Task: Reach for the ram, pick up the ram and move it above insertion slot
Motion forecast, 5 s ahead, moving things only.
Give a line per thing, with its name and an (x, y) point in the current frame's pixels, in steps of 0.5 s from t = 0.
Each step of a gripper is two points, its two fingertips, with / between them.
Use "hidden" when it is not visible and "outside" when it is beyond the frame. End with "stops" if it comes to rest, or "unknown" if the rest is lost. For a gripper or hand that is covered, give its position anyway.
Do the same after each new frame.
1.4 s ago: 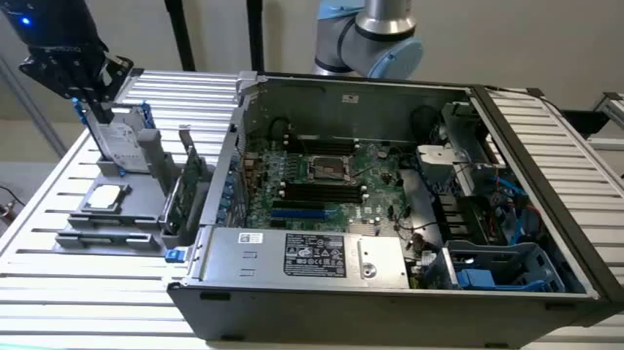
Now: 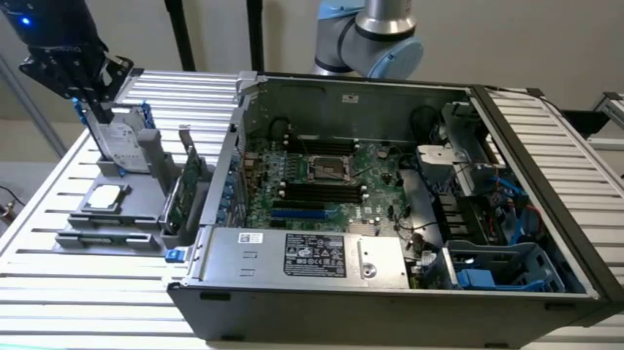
gripper: (108, 121)/(107, 121) (102, 130)/(102, 130) (97, 143)/(96, 143) (91, 158)/(91, 158) (90, 165)/(89, 165) stops

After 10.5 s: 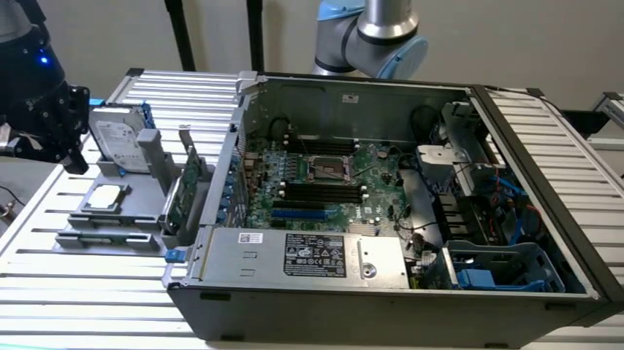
gripper: (81, 172)/(80, 172) (84, 168)/(77, 177) (88, 170)/(76, 184) (90, 176)/(79, 191) (91, 184)/(80, 199) (92, 192)/(81, 207) (94, 197)/(83, 213) (97, 202)/(86, 217) (99, 206)/(89, 221) (102, 210)/(92, 225) (104, 213)/(94, 229)

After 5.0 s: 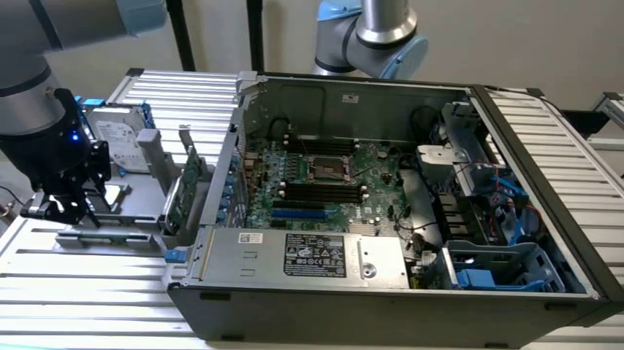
gripper: (104, 213)/(94, 229) (107, 217)/(97, 232) (109, 221)/(100, 236) (111, 224)/(102, 239) (114, 227)/(105, 243) (114, 230)/(105, 245) (113, 231)/(105, 246) (113, 232)/(105, 248) (113, 233)/(106, 248) (112, 237)/(108, 246) (110, 240)/(109, 242)

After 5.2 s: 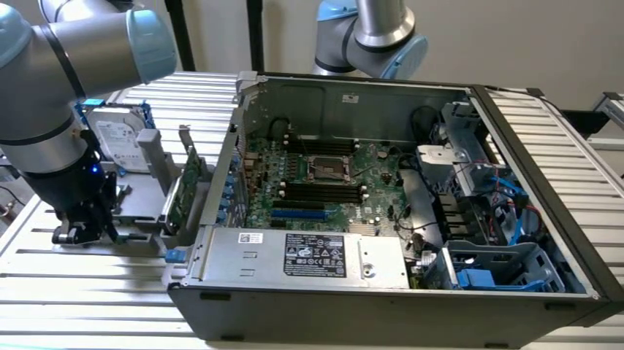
green RAM stick: (105, 239) (105, 239) (104, 238) (102, 235) (99, 231) (95, 224) (91, 217) (89, 208) (89, 197) (92, 185) (98, 173)
gripper: (110, 241)/(110, 242) (110, 241)/(110, 242) (110, 240)/(109, 242) (108, 238)/(107, 239) (106, 234)/(105, 236) (101, 228)/(101, 230) (96, 219)/(95, 221) (94, 209)/(93, 211) (98, 198)/(97, 199) (102, 185)/(101, 187) (107, 172)/(106, 174)

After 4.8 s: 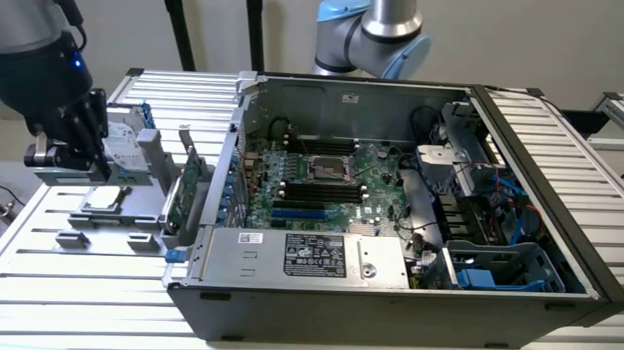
green RAM stick: (94, 178) (105, 167) (117, 155) (129, 144) (148, 143) (168, 142) (187, 142) (207, 141) (226, 140) (245, 138) (264, 137)
gripper: (105, 178)/(104, 180) (112, 164)/(112, 166) (127, 152)/(126, 154) (143, 142)/(142, 143) (162, 138)/(161, 140) (182, 137)/(182, 139) (202, 138)/(202, 139) (222, 138)/(222, 140) (242, 139)/(242, 140) (262, 139)/(262, 141) (280, 136)/(280, 138)

